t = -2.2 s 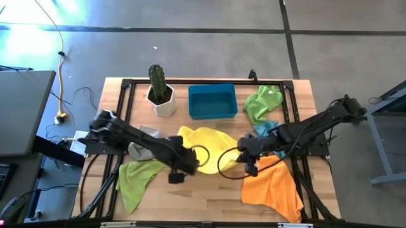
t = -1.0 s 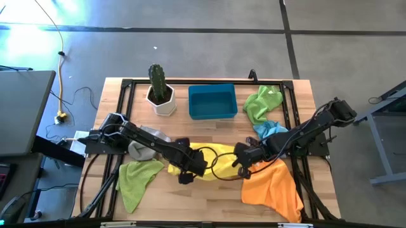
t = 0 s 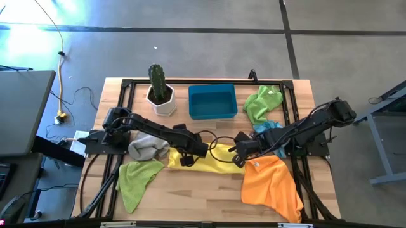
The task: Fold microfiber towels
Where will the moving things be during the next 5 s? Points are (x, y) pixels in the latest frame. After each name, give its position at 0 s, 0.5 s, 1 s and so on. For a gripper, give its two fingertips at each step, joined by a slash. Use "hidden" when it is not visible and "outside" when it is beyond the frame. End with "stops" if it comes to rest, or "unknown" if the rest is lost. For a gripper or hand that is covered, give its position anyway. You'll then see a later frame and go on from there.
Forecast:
robot's left gripper: (184, 144)/(184, 144) (183, 144)/(183, 144) (183, 140)/(183, 140) (183, 140)/(183, 140) (184, 140)/(184, 141) (184, 140)/(184, 140) (184, 140)/(184, 140) (185, 137)/(185, 138) (182, 133)/(183, 137) (176, 135)/(175, 141) (192, 156)/(190, 161)
robot's right gripper: (236, 152)/(237, 152) (235, 150)/(238, 147) (237, 151)/(240, 149) (235, 149)/(238, 147) (235, 152)/(238, 150) (236, 152)/(236, 152) (239, 150)/(239, 150) (245, 147)/(245, 147) (243, 153)/(247, 151) (238, 162)/(239, 159) (236, 171)/(237, 168)

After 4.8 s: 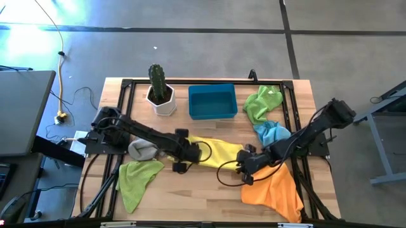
yellow microfiber towel: (207, 153) (207, 153) (207, 153) (207, 154) (207, 154) (207, 154) (208, 156) (207, 160) (206, 162) (205, 157) (204, 151)
robot's left gripper: (185, 148)/(184, 154) (188, 159)/(187, 165) (178, 156)/(177, 161) (178, 160)/(178, 160) (179, 160)/(179, 160) (179, 160)/(179, 160) (181, 162)/(181, 162) (184, 158)/(184, 158) (178, 155)/(178, 155) (179, 147)/(179, 147) (180, 144)/(180, 144)
robot's right gripper: (236, 169)/(237, 166) (236, 172)/(236, 169) (238, 170)/(239, 167) (238, 171)/(239, 165) (238, 171)/(239, 164) (237, 172)/(239, 165) (240, 169)/(240, 168) (243, 158)/(243, 158) (243, 162)/(243, 162) (241, 162)/(241, 162) (240, 156)/(240, 156)

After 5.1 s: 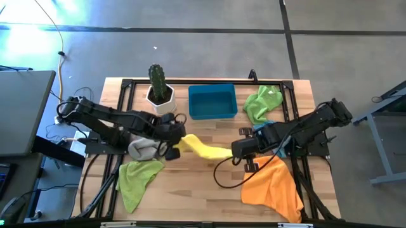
yellow microfiber towel: (204, 149) (205, 133) (204, 151) (205, 158) (206, 160) (207, 160) (207, 160) (207, 160) (207, 160) (209, 160) (223, 160)
robot's left gripper: (181, 140)/(181, 140) (182, 125)/(182, 125) (180, 155)/(180, 155) (180, 169)/(180, 170) (179, 172)/(179, 172) (181, 171)/(181, 174) (179, 168)/(179, 174) (179, 168)/(179, 174) (179, 168)/(180, 173) (180, 168)/(181, 173) (186, 165)/(187, 171)
robot's right gripper: (240, 154)/(240, 154) (240, 135)/(240, 135) (241, 159)/(241, 159) (241, 169)/(241, 165) (244, 168)/(245, 163) (239, 162)/(243, 159) (238, 158)/(244, 155) (234, 162)/(240, 160) (238, 158)/(238, 158) (244, 158)/(244, 158) (257, 157)/(257, 157)

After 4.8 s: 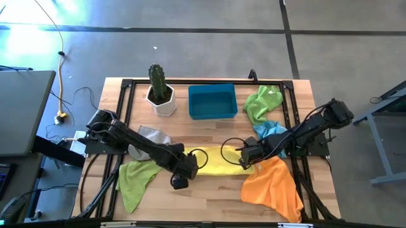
yellow microfiber towel: (218, 160) (224, 160) (224, 159) (219, 160) (213, 159) (208, 158) (203, 157) (198, 156) (197, 156) stops
robot's left gripper: (184, 166)/(185, 171) (189, 167)/(190, 172) (187, 165)/(187, 171) (181, 158)/(180, 164) (175, 154)/(174, 159) (174, 149)/(172, 155) (174, 148)/(172, 155) (174, 147)/(172, 153) (174, 147)/(172, 153) (175, 144)/(173, 150) (175, 143)/(173, 150)
robot's right gripper: (251, 159)/(251, 159) (264, 154)/(264, 154) (255, 158)/(255, 158) (236, 160)/(236, 160) (212, 159)/(212, 159) (204, 159)/(204, 159) (198, 156)/(198, 156) (193, 152)/(193, 152) (191, 152)/(191, 152) (188, 157)/(190, 154) (194, 165)/(198, 162)

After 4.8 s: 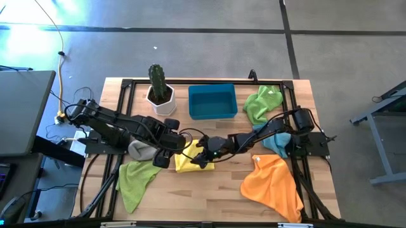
yellow microfiber towel: (195, 156) (195, 156) (195, 156) (193, 156) (189, 156) (188, 148) (196, 116) (208, 98) (206, 97) (206, 101) (208, 103)
robot's left gripper: (175, 143)/(173, 150) (175, 143)/(173, 149) (177, 139)/(175, 145) (177, 137)/(175, 143) (175, 134)/(173, 140) (166, 120)/(165, 127) (158, 104)/(159, 111) (151, 93)/(153, 100) stops
robot's right gripper: (191, 162)/(194, 159) (204, 163)/(209, 160) (208, 156)/(214, 155) (204, 154)/(209, 153) (206, 154)/(207, 153) (193, 139)/(193, 139) (197, 95)/(197, 95) (217, 91)/(217, 91) (210, 90)/(210, 90) (213, 92)/(213, 92) (214, 98)/(216, 97)

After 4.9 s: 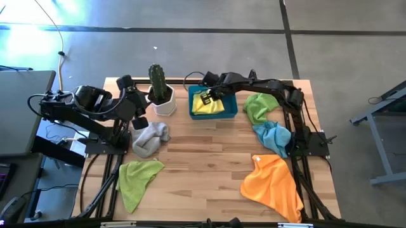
orange microfiber towel: (273, 186) (273, 186) (273, 186) (273, 186) (273, 186) (273, 186) (273, 186) (268, 184) (255, 178) (249, 175) (248, 176)
robot's left gripper: (150, 94)/(152, 101) (150, 94)/(152, 101) (152, 97)/(155, 103) (159, 109)/(160, 115) (169, 123)/(170, 129) (184, 133)/(184, 140) (188, 144)/(188, 151) (188, 144)/(188, 151) (189, 143)/(189, 150) (189, 143)/(189, 150) (193, 148)/(192, 155)
robot's right gripper: (214, 97)/(215, 97) (224, 99)/(229, 97) (219, 116)/(224, 113) (234, 153)/(239, 148) (249, 177)/(255, 174) (254, 191)/(260, 188) (255, 199)/(260, 196) (247, 204)/(252, 200) (218, 185)/(222, 181) (230, 190)/(234, 185) (247, 189)/(253, 187)

